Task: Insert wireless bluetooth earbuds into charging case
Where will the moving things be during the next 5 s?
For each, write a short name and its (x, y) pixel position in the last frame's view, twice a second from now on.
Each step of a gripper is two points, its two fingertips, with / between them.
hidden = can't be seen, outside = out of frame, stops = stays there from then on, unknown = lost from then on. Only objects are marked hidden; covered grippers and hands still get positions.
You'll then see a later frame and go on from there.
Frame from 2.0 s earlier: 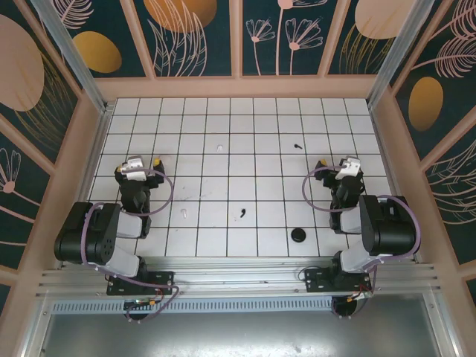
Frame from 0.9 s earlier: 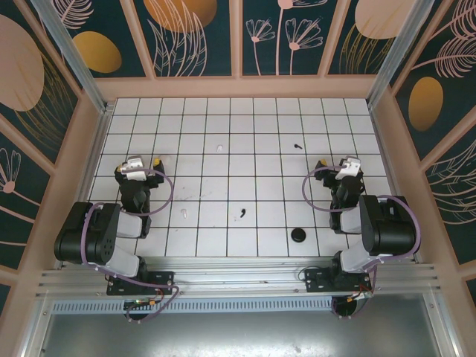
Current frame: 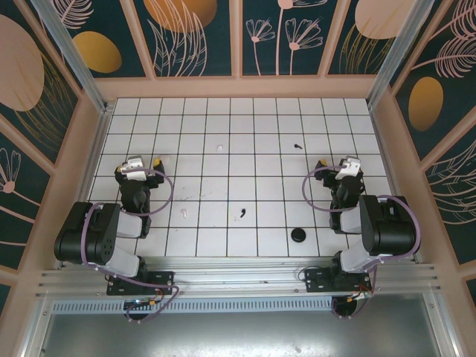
robot's left gripper: (127, 164)/(154, 159) (113, 150)/(141, 141) (145, 153)/(169, 146) (224, 175)/(248, 181) (252, 187)/(271, 195) (250, 188)/(269, 196) (247, 186)/(266, 195) (243, 176)/(261, 190) (257, 176)/(267, 183) (258, 172)/(263, 175) (260, 169)/(261, 170)
robot's right gripper: (325, 161)/(351, 165) (333, 140)/(359, 147) (300, 173)/(322, 181) (278, 215)/(300, 224) (285, 228)/(307, 238) (289, 231)/(307, 240) (289, 229)/(303, 235) (267, 176)/(280, 183) (256, 162)/(268, 169) stops

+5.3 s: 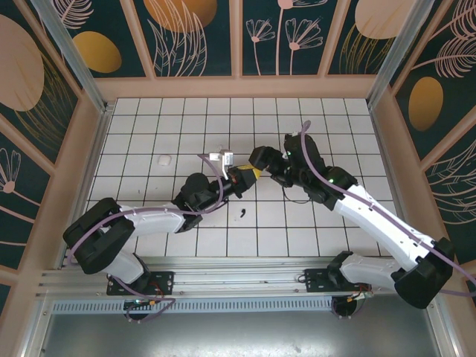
round black charging case: hidden (254, 149) (253, 146) (253, 143) (253, 140) (250, 142) (244, 156) (242, 162) (241, 161) (239, 161) (236, 161)
robot's left gripper: (258, 167)/(259, 167) (248, 156)/(248, 156) (250, 153)/(250, 153) (251, 154)/(251, 154) (246, 150)/(252, 154) (226, 149)/(241, 166) (229, 152)/(235, 164) (238, 160)/(240, 168) (240, 163)/(240, 166) (238, 163)/(238, 166) (232, 163)/(233, 165)
robot's right gripper: (252, 156)/(269, 166) (274, 136)/(284, 141) (261, 140)/(266, 141) (256, 142)/(258, 143) (254, 140)/(257, 139) (252, 140)/(255, 137) (243, 159)/(245, 155) (243, 159)/(245, 155) (242, 159)/(244, 155) (241, 160)/(243, 154) (239, 163)/(245, 148)

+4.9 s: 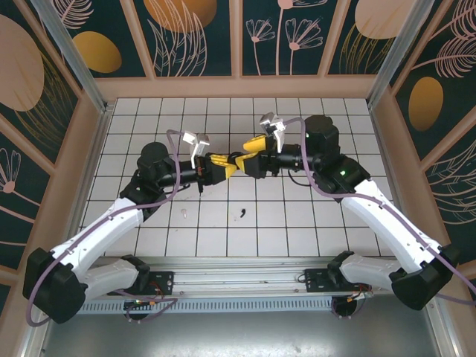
round black charging case: (237, 161) (234, 161) (233, 162) (232, 162) (231, 163) (226, 162) (214, 161) (205, 165) (204, 168) stops
robot's left gripper: (233, 163)/(234, 165) (230, 164)/(231, 166) (231, 168)/(231, 170) (230, 166)/(231, 168) (228, 167)/(229, 169) (225, 166)/(226, 168) (208, 164)/(210, 166) (201, 173)/(203, 175) stops
robot's right gripper: (237, 160)/(244, 146) (235, 170)/(242, 156) (235, 163)/(244, 150) (235, 159)/(244, 147) (238, 152)/(248, 143) (242, 149)/(252, 141) (253, 163)/(263, 165) (246, 205)/(252, 207) (245, 210)/(248, 211) (241, 208)/(244, 208) (236, 204)/(239, 205)

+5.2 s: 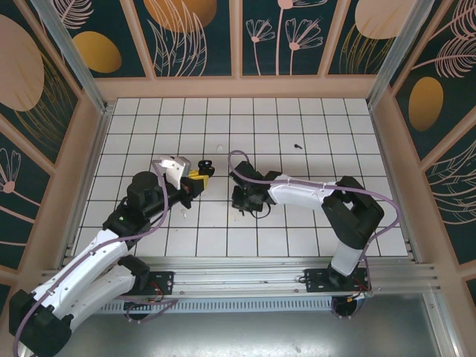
round black charging case: (206, 170) (206, 169) (205, 169) (205, 169) (210, 171) (222, 170) (242, 168) (253, 157) (258, 152) stops
robot's left gripper: (202, 174)/(204, 176) (202, 174)/(204, 176) (201, 174)/(204, 176) (201, 174)/(204, 176) (203, 175)/(206, 177) (219, 176)/(221, 178) (239, 172)/(241, 174) (251, 157)/(253, 159) (254, 156)/(256, 158) (256, 156)/(258, 158) (252, 158)/(254, 160)
robot's right gripper: (237, 204)/(240, 205) (238, 207)/(245, 208) (237, 208)/(243, 208) (240, 209)/(243, 209) (249, 197)/(251, 197) (262, 164)/(264, 165) (272, 145)/(274, 145) (277, 140)/(279, 140) (270, 142)/(271, 141) (264, 145)/(265, 144) (261, 146)/(263, 146)

